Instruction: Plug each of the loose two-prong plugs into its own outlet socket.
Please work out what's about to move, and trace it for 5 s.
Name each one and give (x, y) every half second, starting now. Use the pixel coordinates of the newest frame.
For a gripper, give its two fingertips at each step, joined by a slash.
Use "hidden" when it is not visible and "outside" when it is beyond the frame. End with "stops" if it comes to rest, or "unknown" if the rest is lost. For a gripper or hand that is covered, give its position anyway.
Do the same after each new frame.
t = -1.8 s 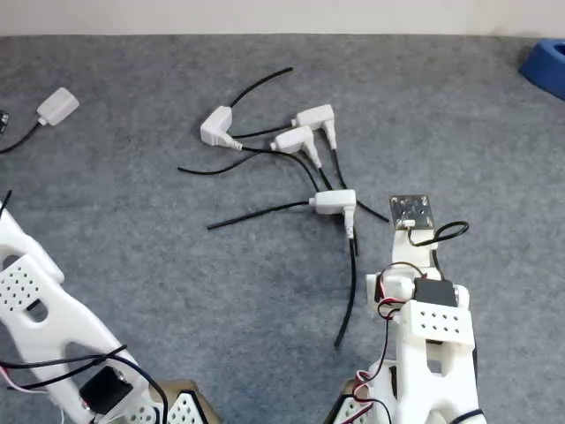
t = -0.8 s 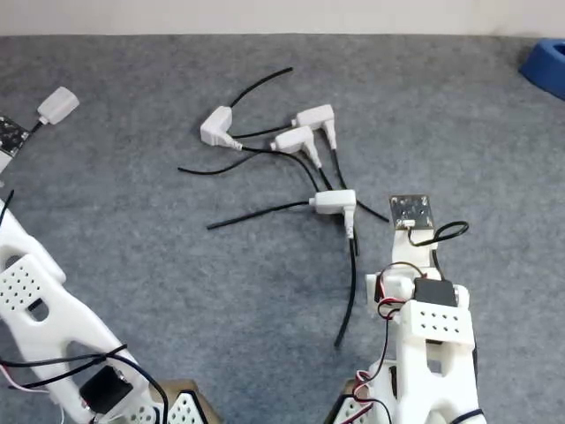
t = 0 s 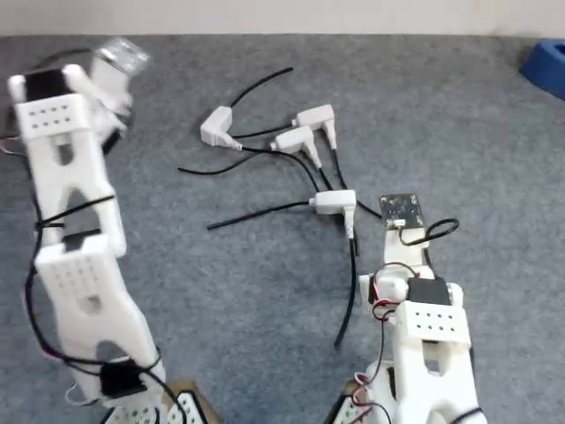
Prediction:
white outlet socket with black cord: hidden hidden hidden (169, 265) (169, 265) (169, 265) (169, 267) (170, 269) (175, 274) (182, 280) (182, 280)
left gripper: (81, 154)/(88, 155) (80, 208)/(93, 212) (79, 262)/(97, 269) (86, 302)/(107, 311) (126, 289)/(141, 294) (167, 276)/(174, 277) (168, 256)/(176, 257) (170, 237)/(178, 236) (169, 239)/(178, 237) (169, 279)/(177, 279) (172, 307)/(181, 309)
right gripper: (392, 288)/(400, 288) (392, 288)/(400, 288) (391, 288)/(399, 288) (390, 290)/(398, 289) (384, 298)/(392, 297) (379, 306)/(387, 304) stops

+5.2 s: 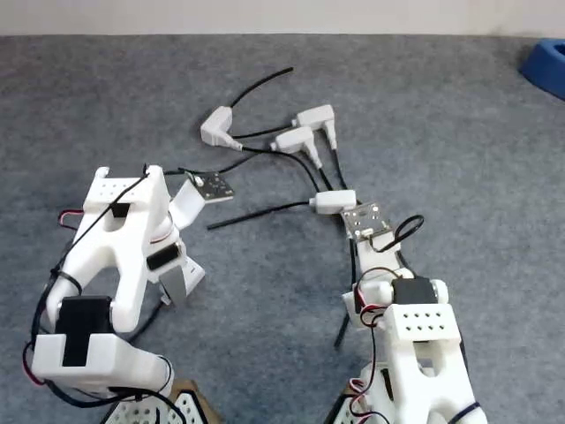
white outlet socket with black cord: (182, 280) (182, 280) (182, 280) (182, 280) (182, 280) (199, 281) (216, 283) (230, 290) (232, 291) (231, 270) (231, 270)
left gripper: (173, 306)/(182, 308) (172, 302)/(180, 304) (179, 291)/(187, 291) (181, 302)/(189, 301) (184, 313)/(192, 312) (187, 301)/(194, 303) (196, 298)/(202, 303) (205, 299)/(210, 307) (200, 302)/(210, 309) outside outside

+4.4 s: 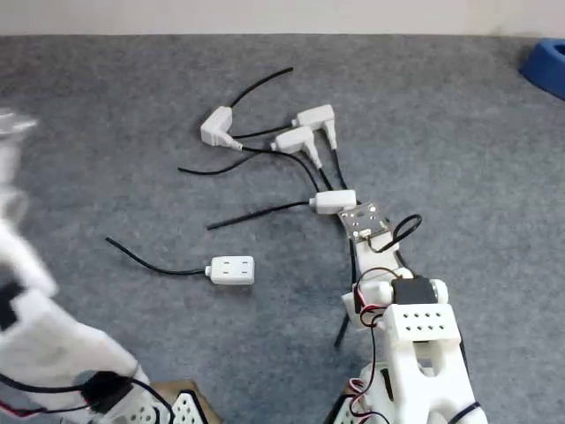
white two-prong plug with black cord: hidden hidden hidden hidden hidden hidden hidden (279, 262) (280, 281) (281, 299) hidden
left gripper: outside outside outside outside outside (102, 193)/(109, 193) (194, 234)/(201, 237) (241, 252)/(247, 260) (203, 238)/(210, 244) (164, 224)/(173, 228) outside
right gripper: (373, 307)/(380, 305) (373, 307)/(380, 305) (373, 307)/(380, 305) (373, 307)/(380, 305) (373, 307)/(380, 305) (376, 314)/(384, 312) (389, 323)/(397, 320) (391, 323)/(399, 320) (379, 318)/(388, 315) (367, 314)/(377, 309) (338, 318)/(345, 304)

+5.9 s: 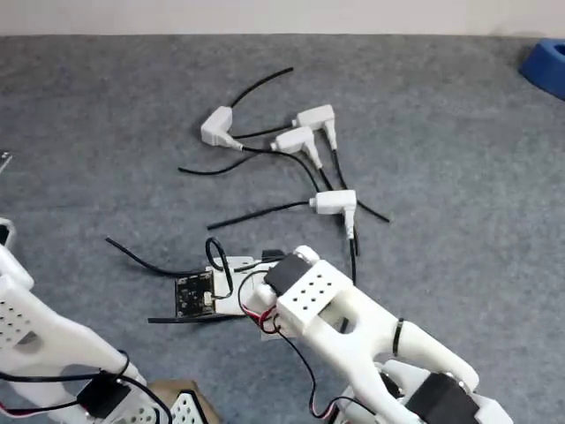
white two-prong plug with black cord: hidden hidden hidden hidden hidden hidden hidden (262, 188) (265, 177) (266, 174) (260, 183)
left gripper: outside outside outside outside outside outside outside (81, 137)/(99, 141) (128, 165)/(161, 184) (166, 199)/(210, 236) (170, 189)/(236, 234)
right gripper: (277, 329)/(277, 294) (275, 329)/(275, 299) (273, 318)/(273, 300) (275, 320)/(274, 305) (276, 320)/(275, 306) (274, 302)/(277, 289) (272, 242)/(285, 235) (261, 202)/(275, 199) (258, 173)/(273, 172) (259, 170)/(274, 169) (253, 179)/(268, 178)

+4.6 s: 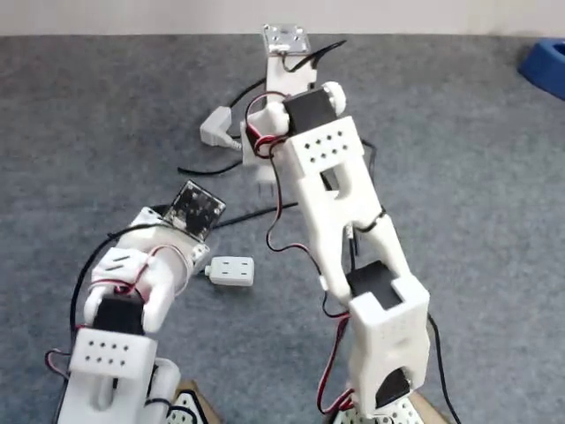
white two-prong plug with black cord: (266, 174) (259, 185) (231, 227) (233, 229) (234, 229) (235, 228) (236, 226) (253, 251) (267, 220) hidden (242, 254)
left gripper: (171, 205)/(217, 246) (169, 185)/(240, 231) (163, 172)/(236, 215) (159, 178)/(232, 216) (161, 178)/(234, 217) (161, 180)/(235, 218) (159, 182)/(236, 218) (143, 184)/(219, 210) (82, 197)/(163, 205) (57, 204)/(141, 205) (48, 213)/(131, 211)
right gripper: (259, 170)/(274, 170) (252, 181)/(267, 180) (223, 223)/(237, 219) (225, 224)/(239, 221) (226, 224)/(240, 221) (227, 223)/(241, 220) (228, 221)/(242, 218) (245, 246)/(259, 242) (258, 216)/(272, 211) (264, 225)/(278, 224) (250, 243)/(264, 246)

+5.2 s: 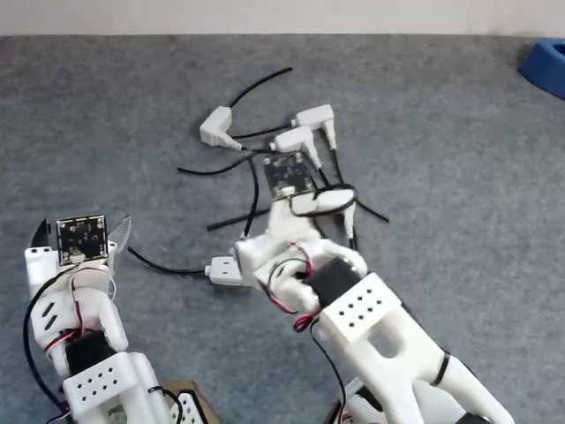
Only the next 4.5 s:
white two-prong plug with black cord: (242, 254) (244, 256) (251, 253) (258, 255) (258, 252) (258, 250) (257, 249) (258, 250) (258, 250) (270, 242)
left gripper: (46, 217)/(129, 215) (46, 217)/(129, 215) (58, 217)/(139, 223) (81, 238)/(162, 248) (90, 253)/(171, 261) (88, 254)/(168, 261) (87, 254)/(168, 261) (87, 254)/(168, 261) (80, 258)/(162, 258) (71, 261)/(154, 259)
right gripper: (239, 250)/(253, 254) (240, 253)/(254, 255) (246, 249)/(261, 250) (252, 250)/(266, 251) (252, 246)/(266, 248) (251, 244)/(265, 245) (250, 243)/(264, 244) (251, 244)/(265, 245) (251, 245)/(265, 246) (263, 236)/(278, 237)

